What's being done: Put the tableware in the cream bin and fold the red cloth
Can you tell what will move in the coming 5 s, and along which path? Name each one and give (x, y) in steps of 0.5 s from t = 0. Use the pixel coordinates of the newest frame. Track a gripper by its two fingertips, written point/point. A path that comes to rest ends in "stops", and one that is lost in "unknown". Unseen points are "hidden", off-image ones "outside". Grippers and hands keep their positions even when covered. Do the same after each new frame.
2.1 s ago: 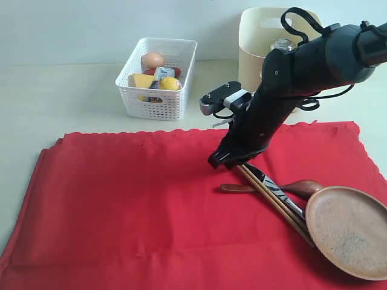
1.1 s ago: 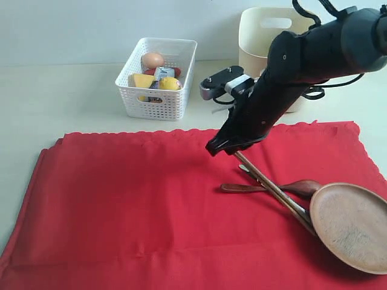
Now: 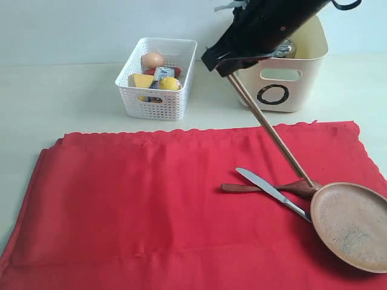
pair of wooden chopsticks: (270, 128) (275, 85) (280, 41) (281, 27) (272, 48) stops
round brown wooden plate: (357, 228) (357, 228) (357, 228) (357, 228) (357, 228) (357, 228) (357, 228) (357, 228) (356, 228) (334, 222) (280, 204)
robot's right gripper: (221, 70)/(224, 69) outside outside outside outside outside outside (364, 141)/(383, 119) (355, 196)/(368, 176) (363, 218)/(372, 203) (315, 188)/(317, 187)

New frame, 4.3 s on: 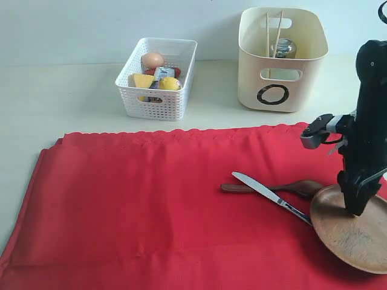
round brown wooden plate: (356, 229) (301, 211) (261, 192) (252, 181) (247, 175) (236, 175) (249, 146) (264, 74) (284, 24) (300, 26) (298, 47)
silver table knife: (275, 199) (271, 198) (267, 197) (265, 195) (261, 192) (255, 190) (261, 192) stops
dark wooden spoon: (277, 188) (276, 187) (277, 187) (276, 188) (272, 184) (266, 183) (278, 194) stops
robot's right gripper: (355, 214)/(367, 195) (353, 207)/(355, 205) (294, 171)/(295, 171) (283, 155)/(288, 154) (267, 161)/(286, 162) (254, 168)/(265, 171) (272, 129)/(277, 131) (273, 49)/(278, 53) (323, 10)/(328, 14) (326, 24)/(331, 28) (321, 25)/(337, 36)

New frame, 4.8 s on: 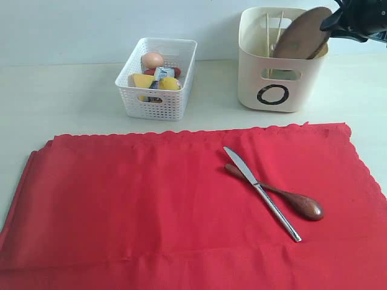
round brown wooden plate: (301, 43) (293, 51) (286, 59) (281, 64) stops
silver table knife: (261, 192) (261, 192) (261, 192) (261, 192) (261, 192) (261, 192) (261, 192) (260, 188) (259, 179) (252, 156) (252, 99)
dark wooden spoon: (278, 194) (278, 194) (278, 194) (278, 194) (278, 194) (278, 194) (278, 194) (278, 193) (277, 191) (277, 188) (277, 182)
robot's right gripper: (324, 25)/(333, 32) (319, 28)/(336, 39) (318, 0)/(335, 11) (312, 23)/(328, 30) (265, 89)/(283, 86) (245, 141)/(262, 128) (240, 185)/(255, 170) (242, 190)/(254, 179) (245, 186)/(251, 180) (243, 169)/(249, 164) (239, 95)/(246, 90)

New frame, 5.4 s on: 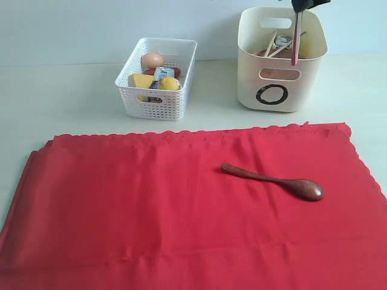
silver table knife: (298, 18) (297, 12) (282, 43) (270, 56) (271, 56) (271, 56) (271, 56) (271, 56) (271, 56) (271, 56) hidden
dark wooden spoon: (277, 182) (277, 182) (277, 182) (277, 182) (277, 182) (277, 182) (277, 182) (277, 182) (279, 180) (268, 157) (254, 89)
robot's right gripper: (297, 3)/(307, 0) outside (285, 22)/(299, 21) (283, 24)/(304, 22) (298, 22)/(321, 17) (297, 134)/(311, 123) (274, 182)/(282, 165) (270, 191)/(278, 176) (276, 184)/(278, 179) (268, 170)/(270, 166) (243, 90)/(247, 86)

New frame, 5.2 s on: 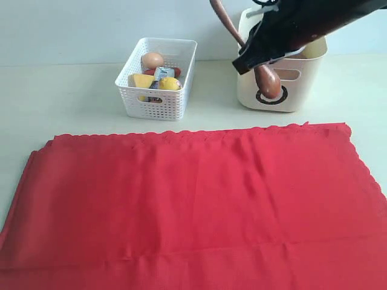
dark wooden spoon: (249, 50) (271, 24) (296, 7) (284, 31) (272, 56) (269, 60) stops
robot's left gripper: outside outside outside outside outside outside outside outside outside outside (4, 243)/(47, 234)
robot's right gripper: (244, 55)/(248, 51) outside outside (289, 16)/(295, 14) (278, 36)/(301, 35) outside outside outside (386, 99)/(386, 99) (343, 107)/(344, 107) (343, 107)/(343, 107)

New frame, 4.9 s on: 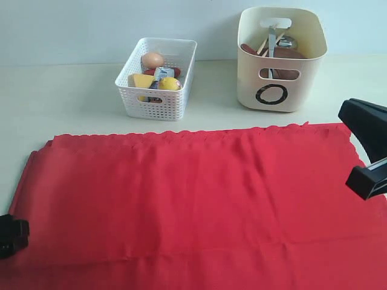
red cloth: (193, 212) (197, 212) (195, 211) (183, 206) (170, 200) (174, 207) (202, 215) (278, 217) (276, 216) stops
robot's left gripper: outside/(29, 239) (29, 238)/(70, 232) (45, 234)/(47, 233) (10, 182)/(13, 182) (22, 113)/(25, 113) (65, 142)/(68, 143) (205, 180)/(208, 181) (327, 204)/(331, 207) (316, 170)/outside (238, 117)/(246, 123) (197, 185)/(198, 186)
robot's right gripper: (343, 107)/(343, 107) (343, 107)/(343, 107) (327, 114)/(328, 114) (248, 182)/(248, 181) (182, 256)/(182, 256) (124, 239)/(124, 239) (257, 128)/(257, 128) (332, 118)/(332, 118) outside (355, 101)/(355, 101) (232, 177)/(232, 177)

